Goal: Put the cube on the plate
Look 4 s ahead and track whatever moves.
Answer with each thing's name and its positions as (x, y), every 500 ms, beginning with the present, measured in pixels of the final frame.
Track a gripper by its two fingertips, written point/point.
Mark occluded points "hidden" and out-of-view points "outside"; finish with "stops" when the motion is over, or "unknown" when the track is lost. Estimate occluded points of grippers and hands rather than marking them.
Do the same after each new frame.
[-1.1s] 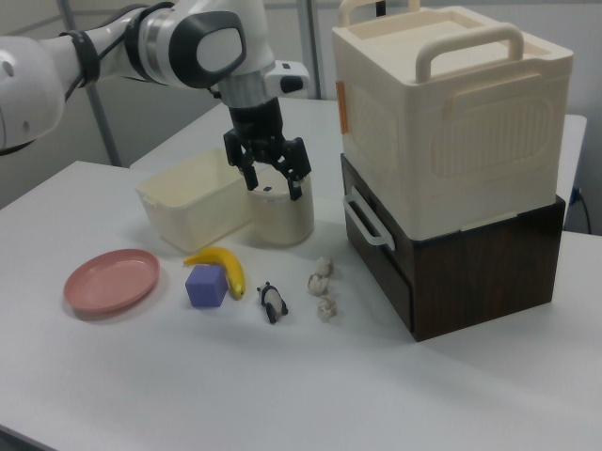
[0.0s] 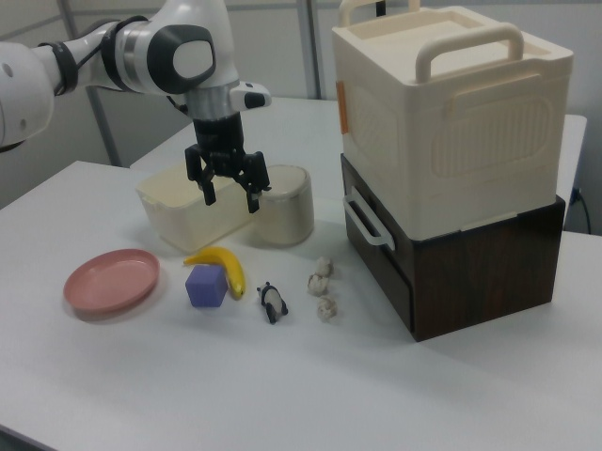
purple cube: (207, 286) (207, 286) (207, 286) (207, 286) (201, 285) (178, 279) (139, 269) (114, 275) (114, 275)
gripper: (253, 211)/(214, 204) (233, 230)/(193, 226) (227, 260)/(189, 260) (221, 276)/(192, 277) (217, 277)/(195, 278) (185, 264)/(162, 267) (146, 257)/(123, 260) (124, 248)/(91, 250) (142, 236)/(110, 237)

